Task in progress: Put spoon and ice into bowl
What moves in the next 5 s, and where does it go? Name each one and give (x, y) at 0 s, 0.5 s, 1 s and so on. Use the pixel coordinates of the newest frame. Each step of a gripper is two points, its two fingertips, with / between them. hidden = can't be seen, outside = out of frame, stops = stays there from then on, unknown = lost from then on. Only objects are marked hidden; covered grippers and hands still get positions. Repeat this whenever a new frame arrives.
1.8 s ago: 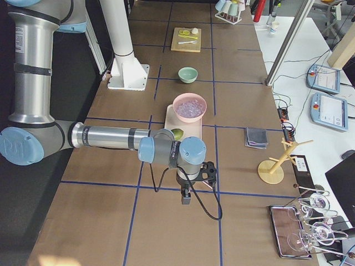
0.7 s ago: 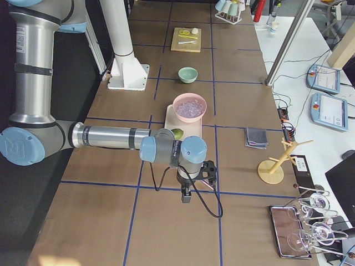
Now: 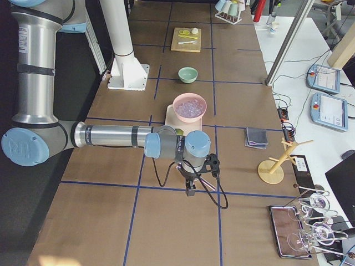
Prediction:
white plastic spoon: (187, 42) (187, 42) (187, 42) (187, 42) (187, 42) (187, 42) (187, 42) (188, 42) (188, 40) (189, 45) (191, 55)
robot's left gripper: outside (200, 1)/(198, 6) (196, 20)/(196, 25) (189, 34)/(190, 38) (186, 38)/(187, 43) (184, 40)/(185, 45) (184, 42)/(184, 46) (184, 43)/(184, 44) (184, 41)/(184, 42) (186, 44)/(186, 45) (188, 56)/(188, 57)

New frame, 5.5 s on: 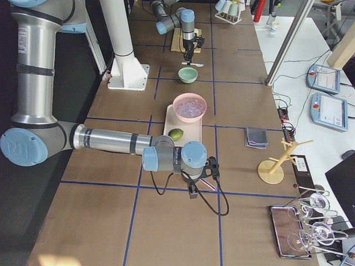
white plastic spoon: (192, 64) (188, 69) (184, 73) (184, 73) (184, 73) (184, 73) (184, 73) (184, 73) hidden hidden (184, 73)
robot's left gripper: (189, 65)/(188, 66) (185, 68)/(184, 70) (185, 66)/(181, 71) (189, 55)/(184, 61) (197, 30)/(192, 35) (199, 5)/(196, 11) outside outside stops
robot's right gripper: (188, 173)/(191, 193) (187, 173)/(191, 192) (187, 173)/(191, 192) (188, 172)/(192, 191) (195, 161)/(198, 180) (199, 131)/(201, 147) (194, 109)/(196, 124) (192, 98)/(194, 110) (187, 94)/(192, 104) (187, 100)/(196, 107) (187, 105)/(196, 112)

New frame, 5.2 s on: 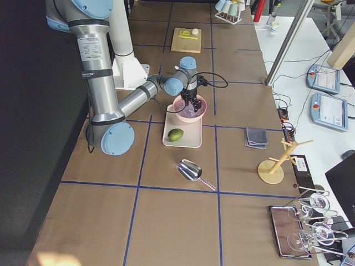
clear ice cube: (191, 109) (191, 109) (192, 108) (191, 104) (189, 91) (185, 78) (185, 74) (185, 76) (186, 77) hidden hidden
robot's right gripper: (187, 106)/(196, 112) (187, 107)/(194, 112) (189, 109)/(192, 111) (190, 105)/(192, 107) (190, 91)/(190, 94) (185, 75)/(185, 77) (185, 70)/(184, 72) (184, 71)/(183, 73) (185, 68)/(182, 74) (191, 65)/(189, 73) (206, 75)/(206, 84)

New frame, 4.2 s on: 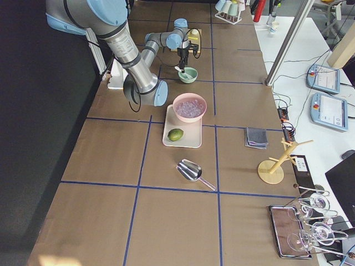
robot's right gripper: (186, 66)/(183, 73) (197, 67)/(195, 75) (212, 84)/(214, 94) (215, 118)/(221, 130) (197, 153)/(204, 169) (178, 172)/(183, 191) (178, 173)/(183, 192) (179, 173)/(184, 192) (180, 172)/(185, 191) stops

